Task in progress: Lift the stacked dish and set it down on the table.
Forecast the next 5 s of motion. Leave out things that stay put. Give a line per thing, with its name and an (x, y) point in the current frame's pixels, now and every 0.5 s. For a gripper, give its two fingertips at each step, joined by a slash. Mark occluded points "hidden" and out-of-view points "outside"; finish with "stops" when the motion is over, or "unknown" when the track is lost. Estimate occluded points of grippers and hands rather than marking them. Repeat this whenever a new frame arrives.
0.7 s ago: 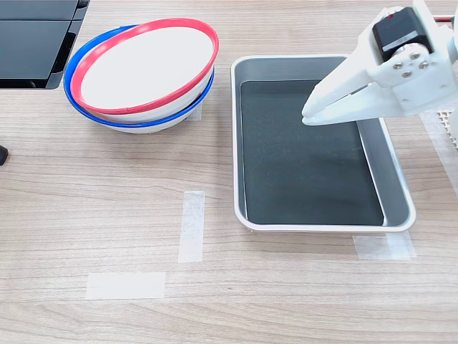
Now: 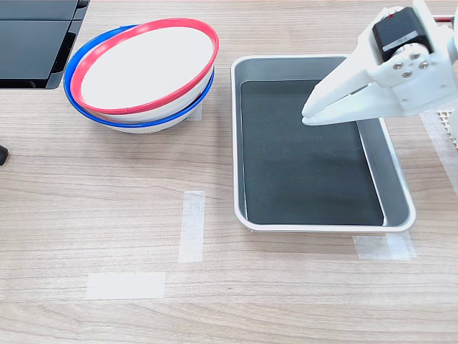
white bowl with red rim: (145, 70) (145, 70) (145, 70) (145, 70) (145, 70) (144, 69) (143, 69) (124, 60) (100, 49) (131, 85) (130, 84)
white robot gripper: (303, 114)/(303, 122) (304, 115)/(304, 123) (304, 116)/(305, 124) (277, 97)/(285, 108) (230, 63)/(252, 80) (204, 44)/(228, 61) (208, 47)/(219, 56) (195, 26)/(204, 31) (178, 0)/(187, 2) (157, 0)/(175, 14) (183, 41)/(215, 58)

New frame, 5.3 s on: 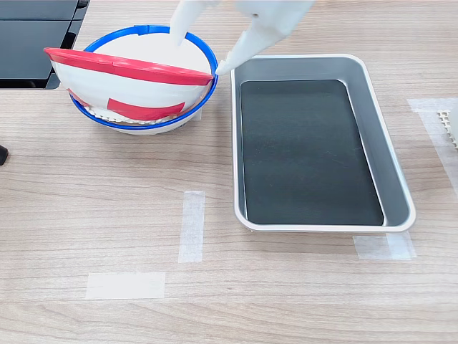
white bowl with red rim: (130, 84) (134, 86) (132, 83) (131, 82) (124, 60) (107, 81) (95, 175) (103, 217) (107, 217) (112, 217) (115, 216)
white robot gripper: (175, 44)/(217, 73) (157, 64)/(201, 95) (162, 58)/(200, 97) (166, 75)/(192, 107) (179, 60)/(186, 80) (180, 67)/(188, 84) (178, 137)/(188, 149) (182, 170)/(195, 177) (219, 140)/(227, 148) (255, 111)/(258, 119) (286, 89)/(285, 98)

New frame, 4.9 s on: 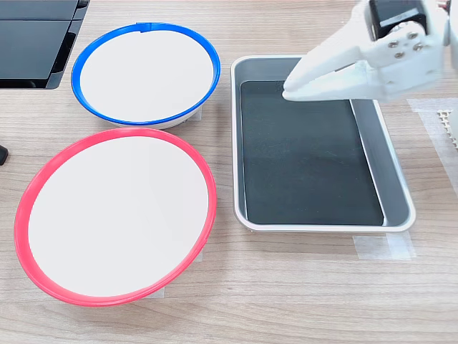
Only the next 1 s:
white robot gripper: (284, 87)/(283, 96) (292, 97)/(292, 105) (300, 106)/(300, 114)

